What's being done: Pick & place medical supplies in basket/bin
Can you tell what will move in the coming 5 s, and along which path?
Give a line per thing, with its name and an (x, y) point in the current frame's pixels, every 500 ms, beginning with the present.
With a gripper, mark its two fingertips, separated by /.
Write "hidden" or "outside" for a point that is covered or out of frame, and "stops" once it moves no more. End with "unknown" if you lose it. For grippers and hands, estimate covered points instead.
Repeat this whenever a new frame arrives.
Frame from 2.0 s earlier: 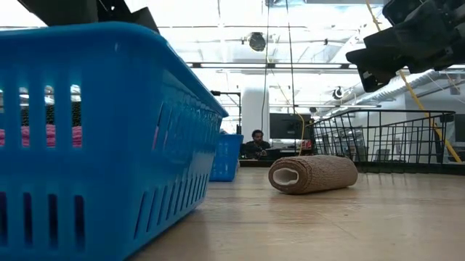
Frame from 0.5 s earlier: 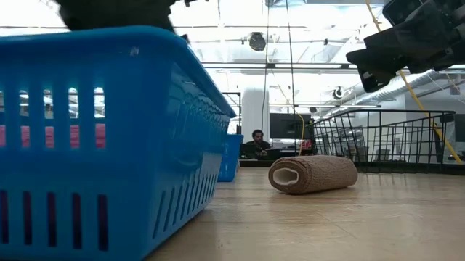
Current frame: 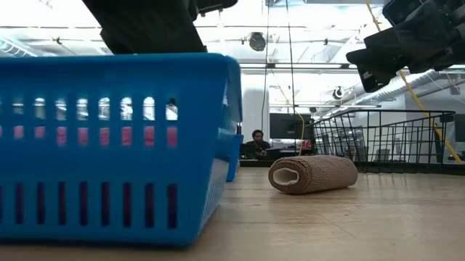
blue plastic basket: (115, 148) (122, 150) stops
pink bandage roll: (94, 174) (107, 175) stops
brown bandage roll: (313, 174) (313, 174) (313, 174) (313, 174) (313, 174) (311, 172) (306, 174) (300, 174) (299, 173) (297, 140) (282, 113)
left gripper: (174, 106)/(186, 102) (214, 36)/(174, 53) (203, 14)/(154, 40) (178, 13)/(135, 44) (153, 12)/(116, 48) (149, 14)/(113, 51) (148, 14)/(113, 51) (148, 14)/(113, 51) (148, 13)/(113, 51) (148, 13)/(112, 55) (171, 12)/(153, 47)
right gripper: (346, 56)/(367, 91) (346, 56)/(367, 92) (334, 72)/(353, 97) (320, 92)/(335, 102) (306, 112)/(317, 108) (350, 174)/(317, 165) (335, 165)/(305, 161) (329, 178)/(303, 165) (328, 188)/(312, 173) (320, 152)/(310, 137) (298, 122)/(295, 113)

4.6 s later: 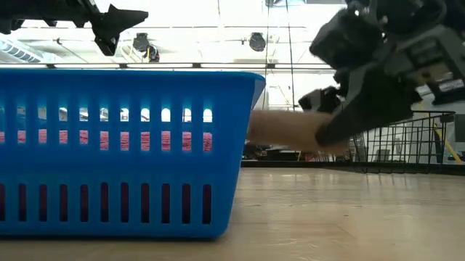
brown bandage roll: (296, 132) (278, 109) (267, 95) (266, 95) (264, 95) (256, 85) (238, 59) (221, 34) (197, 53) (173, 73) (149, 92)
left gripper: (148, 14)/(111, 56) (176, 12)/(163, 45) (215, 13)/(212, 42) (262, 37)/(252, 60) (278, 81)/(264, 85) (262, 91)/(248, 86) (246, 65)/(230, 62) (230, 39)/(212, 38) (209, 60)/(200, 53) (188, 81)/(187, 68) (167, 102)/(174, 83)
right gripper: (318, 142)/(309, 128) (293, 117)/(292, 109) (277, 102)/(281, 99) (275, 102)/(279, 98) (274, 102)/(278, 98) (278, 97)/(284, 95) (291, 87)/(299, 86) (304, 77)/(314, 78) (308, 74)/(317, 76) (311, 72)/(321, 74) (315, 69)/(324, 72)

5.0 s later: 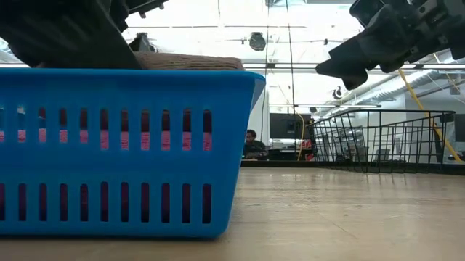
pink bandage roll: (109, 176) (112, 176) (115, 177) stops
brown bandage roll: (149, 92) (149, 96) (149, 100) (149, 104) stops
left gripper: (167, 102)/(174, 83) (168, 93)/(155, 81) (168, 85)/(136, 79) (169, 76)/(116, 76) (200, 21)/(151, 47) (207, 0)/(172, 12) (204, 8)/(173, 30) (190, 47)/(164, 63) (174, 98)/(153, 105) (186, 120)/(159, 125) (195, 137)/(166, 141)

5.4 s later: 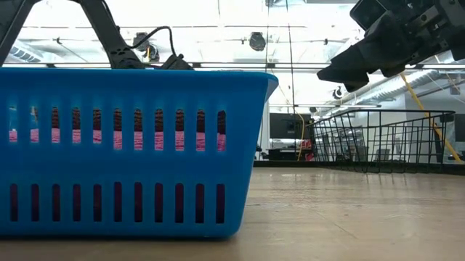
gray patterned cloth: hidden hidden hidden hidden (228, 51) (225, 30) (222, 10) (222, 3) (222, 7) (225, 10) (229, 12)
left gripper: (193, 134)/(174, 138) (187, 139)/(178, 141) (201, 108)/(192, 113) (214, 77)/(206, 84) (223, 50)/(215, 57) (226, 29)/(216, 33) (230, 8)/(217, 10) (231, 0)/(218, 0) (231, 0)/(218, 0) (230, 0)/(215, 0) (229, 0)/(211, 0)
right gripper: (317, 74)/(325, 77) (316, 73)/(325, 76) (316, 73)/(324, 76) (315, 73)/(324, 76) (306, 62)/(314, 65) (283, 36)/(289, 38) (260, 10)/(264, 11) (242, 0)/(248, 0) (236, 0)/(242, 0) stops

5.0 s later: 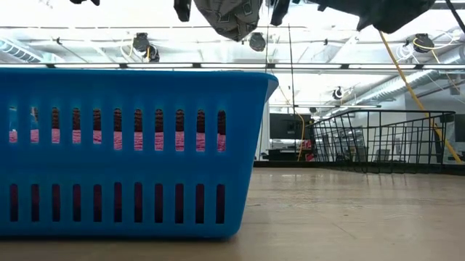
gray patterned cloth: (229, 12) (257, 16) (285, 21) (306, 25) (321, 36) (324, 50) (336, 67) (357, 105) (374, 137) (369, 144) (368, 145)
left gripper: (229, 0)/(211, 0) (187, 3)/(164, 15) (144, 7)/(117, 31) (129, 26)/(133, 39) (129, 41)/(132, 51) stops
right gripper: (240, 0)/(243, 0) (263, 0)/(266, 0) (286, 0)/(290, 0) (305, 0)/(309, 3) (318, 18)/(322, 22) (320, 48)/(324, 47) (327, 66)/(332, 64) (346, 102)/(351, 100) (360, 133)/(368, 130) (352, 139)/(378, 133) (351, 136)/(375, 132)

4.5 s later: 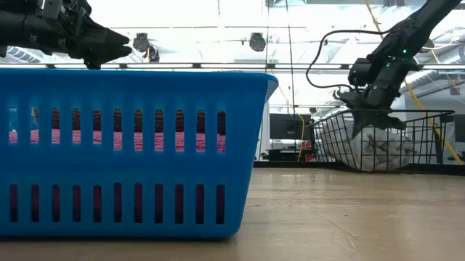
right gripper: (352, 139)/(378, 133) (351, 136)/(375, 132) (350, 134)/(372, 131) (350, 133)/(369, 130) (355, 131)/(365, 128) (355, 120)/(360, 117) (339, 104)/(345, 103) (321, 100)/(327, 103) (335, 118)/(347, 117) (348, 143)/(364, 134) (346, 151)/(363, 139)

